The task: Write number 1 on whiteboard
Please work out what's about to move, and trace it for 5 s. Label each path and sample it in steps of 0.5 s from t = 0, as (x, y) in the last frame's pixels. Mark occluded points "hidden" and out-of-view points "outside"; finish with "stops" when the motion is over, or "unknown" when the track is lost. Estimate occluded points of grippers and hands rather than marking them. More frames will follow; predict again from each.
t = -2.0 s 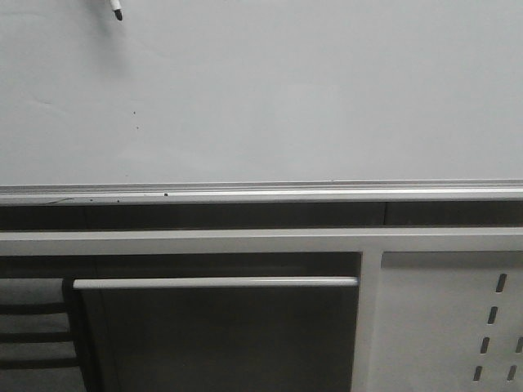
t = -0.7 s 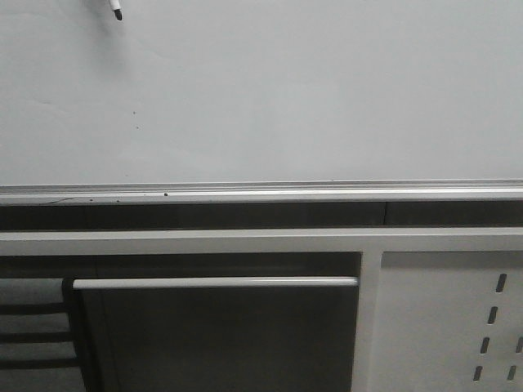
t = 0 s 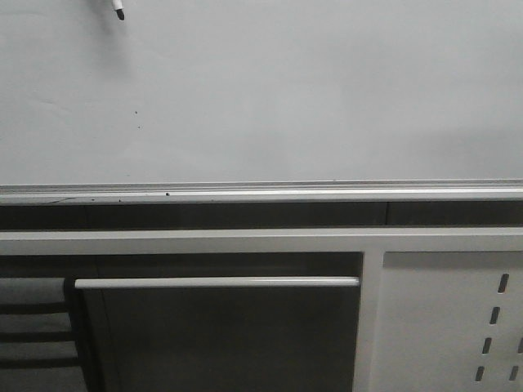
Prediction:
white marker with red magnet: (115, 7) (115, 7) (115, 7) (115, 7) (115, 7) (115, 7) (115, 7) (115, 7) (114, 8) (137, 17) (193, 37)

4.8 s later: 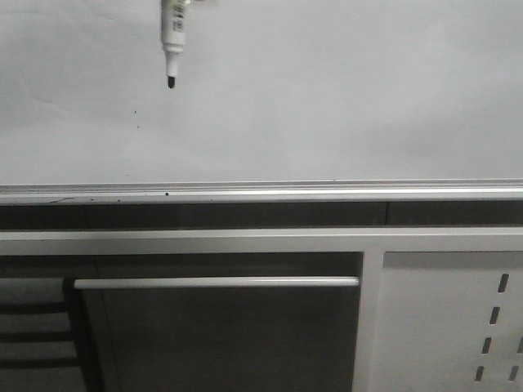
white marker with red magnet: (174, 29) (222, 49) (271, 68) (289, 58) (300, 40) (311, 23) (319, 27) (327, 32) (332, 37) (282, 28) (247, 30)

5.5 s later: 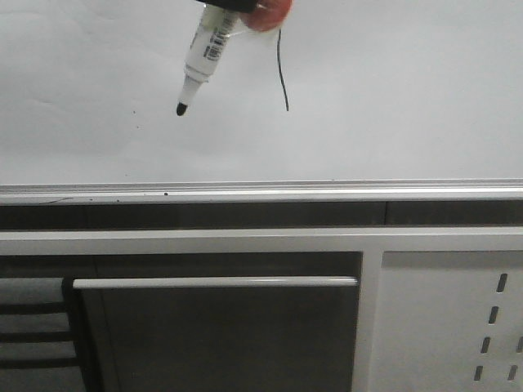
white marker with red magnet: (219, 34) (169, 30) (151, 26) (141, 22) (138, 20) stops

